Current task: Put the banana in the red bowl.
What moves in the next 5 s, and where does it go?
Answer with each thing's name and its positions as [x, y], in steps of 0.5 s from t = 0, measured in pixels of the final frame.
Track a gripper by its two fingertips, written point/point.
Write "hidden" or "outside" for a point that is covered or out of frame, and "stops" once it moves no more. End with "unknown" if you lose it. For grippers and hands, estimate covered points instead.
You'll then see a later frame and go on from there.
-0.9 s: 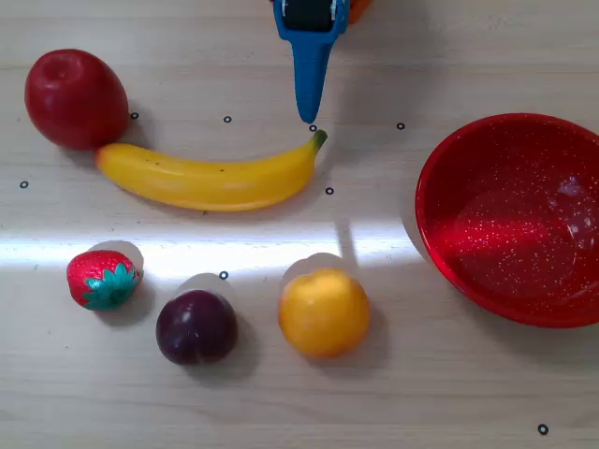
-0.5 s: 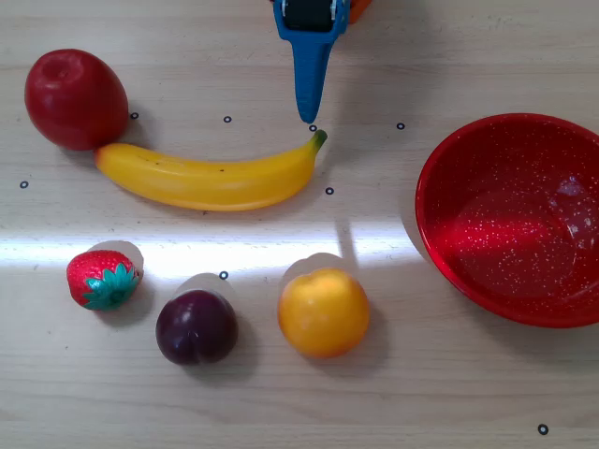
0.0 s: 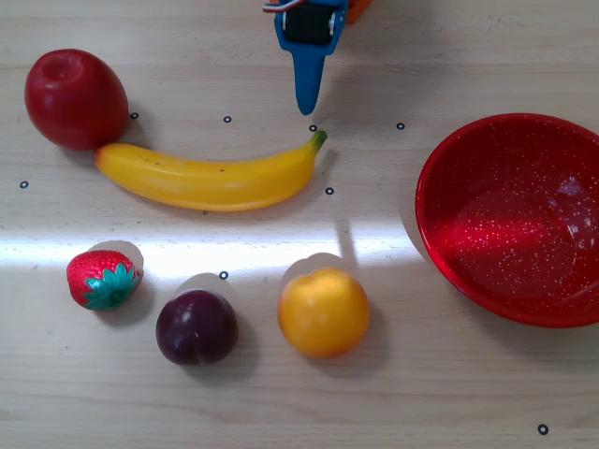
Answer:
blue robot gripper: [306, 113]/[307, 104] [297, 94]/[298, 86] [260, 82]/[263, 74] [225, 107]/[232, 95] [211, 171]/[215, 117] [201, 230]/[207, 137] [200, 256]/[208, 153] [208, 277]/[214, 167] [207, 279]/[212, 172] [213, 250]/[212, 171] [213, 232]/[211, 171]

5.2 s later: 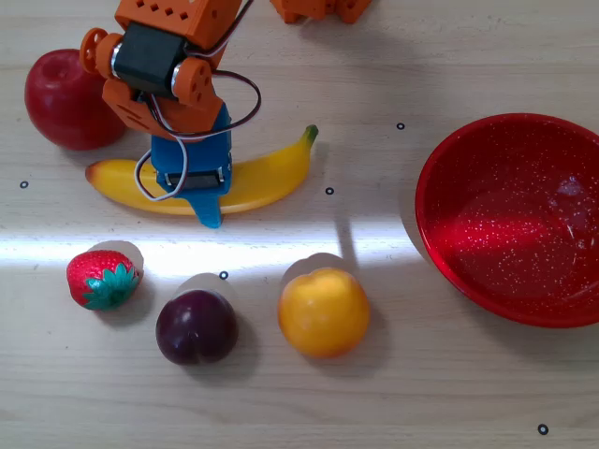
yellow banana: [204, 183] [213, 149] [240, 132] [384, 135] [455, 166] [500, 203] [525, 227] [520, 232] [515, 237] stops
blue robot gripper: [212, 226]/[211, 171] [219, 195]/[214, 141] [262, 182]/[259, 132] [432, 175]/[402, 131] [515, 181]/[465, 144] [567, 189]/[500, 160] [558, 185]/[492, 163] [454, 162]/[420, 146] [350, 138]/[347, 129] [324, 137]/[323, 128] [325, 131]/[325, 122]

